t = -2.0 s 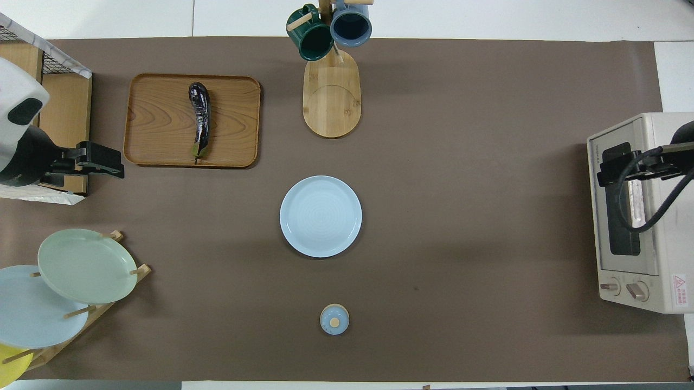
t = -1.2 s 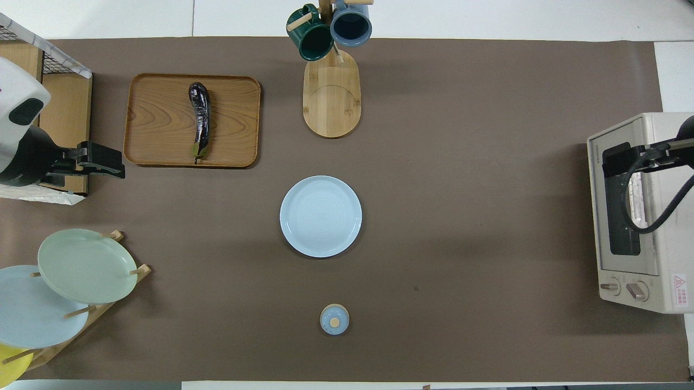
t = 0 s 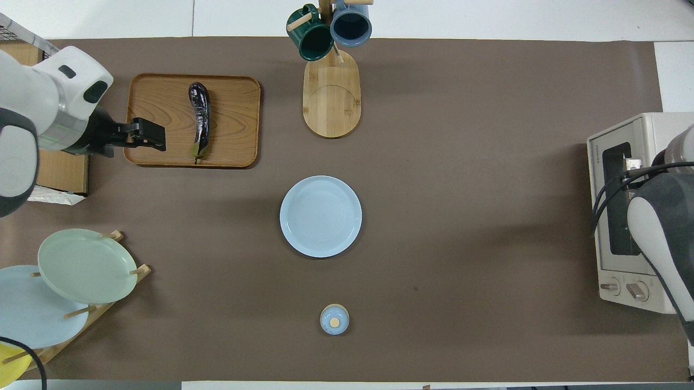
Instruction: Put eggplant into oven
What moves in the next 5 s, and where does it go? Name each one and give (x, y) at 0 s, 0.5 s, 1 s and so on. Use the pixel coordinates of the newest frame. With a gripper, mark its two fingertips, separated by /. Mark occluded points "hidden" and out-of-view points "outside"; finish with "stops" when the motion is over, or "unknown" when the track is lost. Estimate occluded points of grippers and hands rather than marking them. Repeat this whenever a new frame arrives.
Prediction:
dark purple eggplant: (200, 121) (200, 121) (200, 121) (201, 121) (202, 120) (221, 130) (266, 157) (303, 189) (311, 215) (318, 221) (319, 219)
toaster oven door with glass window: (623, 198) (623, 198) (612, 199) (586, 200) (565, 203) stops
robot's left gripper: (159, 143)/(110, 149) (209, 126)/(170, 131) (223, 121)/(186, 124) (224, 126)/(189, 128) (211, 127)/(200, 127) (206, 126)/(193, 128) (272, 153)/(259, 155) (312, 190)/(300, 191) (319, 217)/(307, 217) (326, 225)/(315, 224) (335, 211)/(299, 211)
robot's right gripper: (644, 187)/(643, 187) (638, 191)/(637, 191) (614, 192)/(614, 192) (557, 195)/(556, 195) (526, 199)/(526, 199) (521, 203)/(521, 203) (525, 197)/(525, 197) (593, 203)/(591, 202) (619, 208)/(581, 208) (626, 207)/(579, 209) (620, 207)/(576, 209)

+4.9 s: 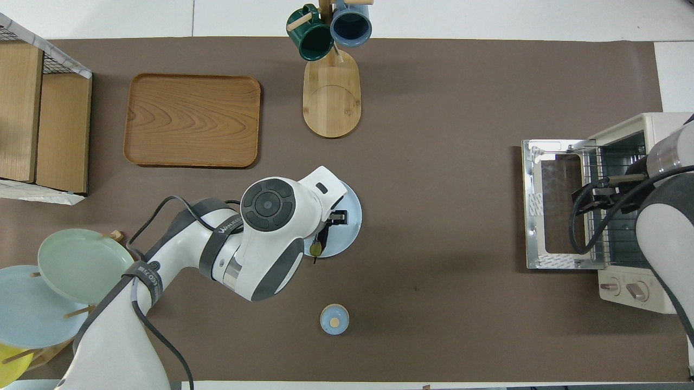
dark purple eggplant: (319, 219) (319, 219) (319, 219) (319, 219) (319, 219) (319, 219) (321, 218) (345, 208) (430, 185) hidden hidden
light blue plate: (321, 217) (321, 217) (321, 217) (321, 217) (321, 217) (321, 217) (323, 216) (345, 207) (414, 182) hidden (605, 186)
robot's left gripper: (334, 216)/(304, 216) (275, 162)/(229, 168) (186, 158)/(135, 162) (169, 185)/(115, 188) (152, 187)/(96, 189) (145, 172)/(89, 175) (145, 173)/(89, 176) (141, 175)/(84, 176) (133, 174)/(76, 176) stops
robot's right gripper: (623, 207)/(579, 209) (564, 192)/(517, 196) (402, 188)/(352, 190) (299, 194)/(257, 196) (290, 209)/(254, 213) (292, 211)/(259, 215) (291, 219)/(272, 222) (304, 213)/(303, 213) (396, 183)/(395, 183) (513, 199)/(512, 199) (565, 198)/(563, 198)

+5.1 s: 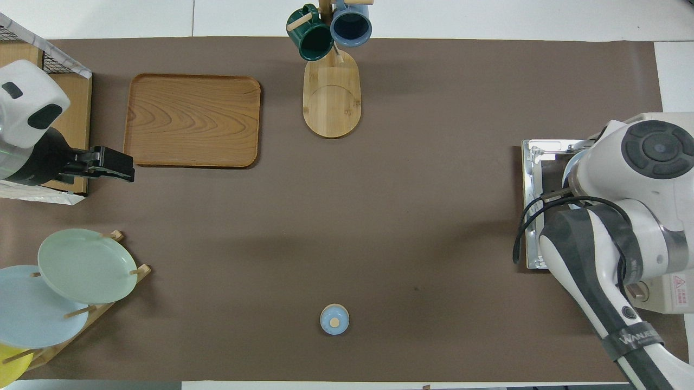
toaster oven door with glass window: (561, 204) (561, 204) (561, 204) (561, 204) (561, 204) (561, 204) (561, 204) (561, 204) (564, 203) (575, 201) (606, 198)
robot's right gripper: (568, 198)/(566, 198) (581, 199)/(580, 200) (582, 203)/(575, 205) (575, 199)/(562, 202) (519, 195)/(518, 195) (512, 204)/(512, 204) (516, 204)/(516, 204) (517, 205)/(517, 205) (518, 205)/(518, 205) (537, 196)/(537, 196) (598, 187)/(597, 187)

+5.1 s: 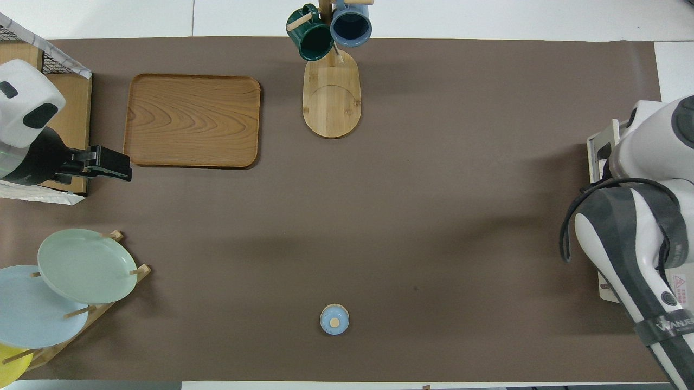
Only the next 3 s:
toaster oven door with glass window: (609, 198) (623, 198) stops
robot's right gripper: (605, 186)/(603, 187) (633, 189)/(614, 197) (658, 184)/(606, 203) (647, 186)/(595, 200) (647, 191)/(593, 204) (654, 181)/(598, 191) (657, 180)/(600, 189)

